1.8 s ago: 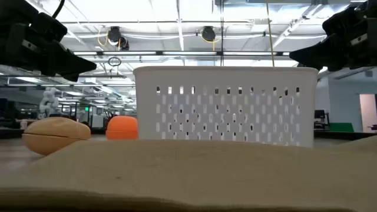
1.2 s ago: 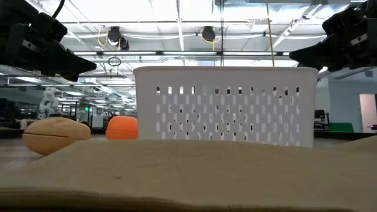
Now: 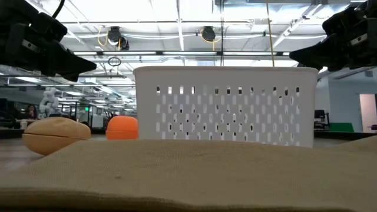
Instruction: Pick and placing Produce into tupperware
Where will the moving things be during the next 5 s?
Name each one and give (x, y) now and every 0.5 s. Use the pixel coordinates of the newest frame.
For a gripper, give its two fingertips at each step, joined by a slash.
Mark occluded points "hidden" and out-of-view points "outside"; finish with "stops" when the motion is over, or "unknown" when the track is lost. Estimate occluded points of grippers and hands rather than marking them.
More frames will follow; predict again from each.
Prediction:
robot's left gripper: (95, 67)/(94, 66) (95, 67)/(94, 66) (95, 67)/(94, 66) (95, 67)/(94, 66) (95, 67)/(94, 66) (95, 67)/(94, 66) (95, 67)/(94, 66) (96, 64)/(95, 63) (98, 75)/(98, 74) (93, 76)/(93, 76) (95, 74)/(94, 73)
robot's right gripper: (292, 71)/(292, 71) (292, 71)/(292, 71) (292, 71)/(292, 71) (292, 71)/(292, 71) (292, 71)/(292, 71) (292, 69)/(292, 69) (291, 57)/(291, 57) (291, 57)/(291, 57) (291, 57)/(291, 57) (291, 66)/(291, 66) (289, 52)/(289, 52)

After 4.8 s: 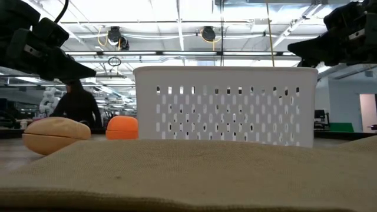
robot's right gripper: (290, 63)/(290, 63) (282, 45)/(282, 45) (265, 25)/(265, 25) (249, 9)/(249, 9) (256, 12)/(256, 12) (259, 29)/(259, 29) (278, 53)/(278, 53) (279, 51)/(277, 57) (274, 47)/(271, 57) (268, 63)/(262, 71) (287, 107)/(276, 110)

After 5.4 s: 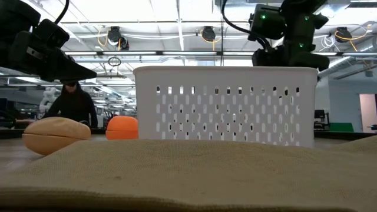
purple toy grapes: hidden hidden hidden hidden hidden hidden (265, 60) (264, 49) (263, 37) (256, 37) (247, 22)
robot's right gripper: (288, 118)/(278, 119) (284, 121)/(276, 125) (292, 138)/(283, 141) (292, 146)/(282, 147) (285, 130)/(279, 132) (273, 97)/(267, 102) (269, 71)/(264, 78) (265, 51)/(260, 60) (270, 49)/(264, 58) (263, 44)/(255, 54) (251, 32)/(242, 44)

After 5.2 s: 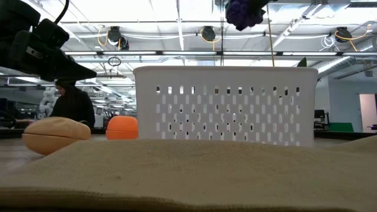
purple toy grapes: (244, 12) (245, 8) (237, 23) (237, 21) (237, 38) (234, 61) (233, 78) (231, 90) (229, 94) (235, 102) (237, 107)
robot's right gripper: (249, 17)/(240, 31) (249, 14)/(240, 30) (241, 31)/(233, 45) (244, 32)/(233, 44) (243, 42)/(233, 54) (245, 82)/(232, 88) (242, 87)/(226, 91) (236, 103)/(218, 104) (241, 109)/(226, 110) (245, 120)/(230, 120) (247, 131)/(231, 130)

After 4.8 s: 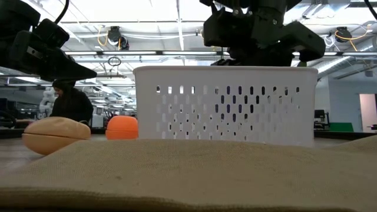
purple toy grapes: (236, 104) (238, 112) (239, 120) (240, 128) (238, 128) stops
white perforated plastic basket: (226, 112) (227, 112) (228, 113) (229, 114) (231, 114) (233, 114) (233, 114) (233, 114) (233, 114) (233, 114) (240, 112)
robot's right gripper: (244, 122)/(229, 122) (247, 146)/(232, 143) (249, 147)/(232, 143) (250, 140)/(229, 137) (245, 114)/(226, 115) (232, 80)/(217, 84) (195, 65)/(195, 65) (197, 93)/(197, 93) (202, 100)/(202, 100) (203, 111)/(203, 111) (203, 111)/(203, 111)

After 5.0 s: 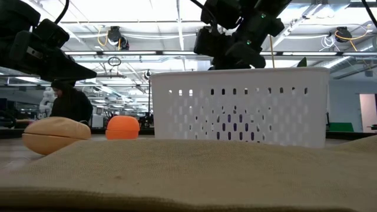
purple toy grapes: (236, 128) (237, 128) (241, 128) (242, 128) stops
white perforated plastic basket: (240, 112) (243, 112) (249, 111) stops
robot's right gripper: (203, 111)/(203, 111) (203, 111)/(203, 111) (203, 110)/(203, 110) (220, 74)/(220, 74) (271, 79)/(271, 79) (276, 101)/(276, 101) (266, 105)/(266, 105) (267, 104)/(267, 104) (240, 76)/(240, 76) (248, 36)/(248, 36) outside

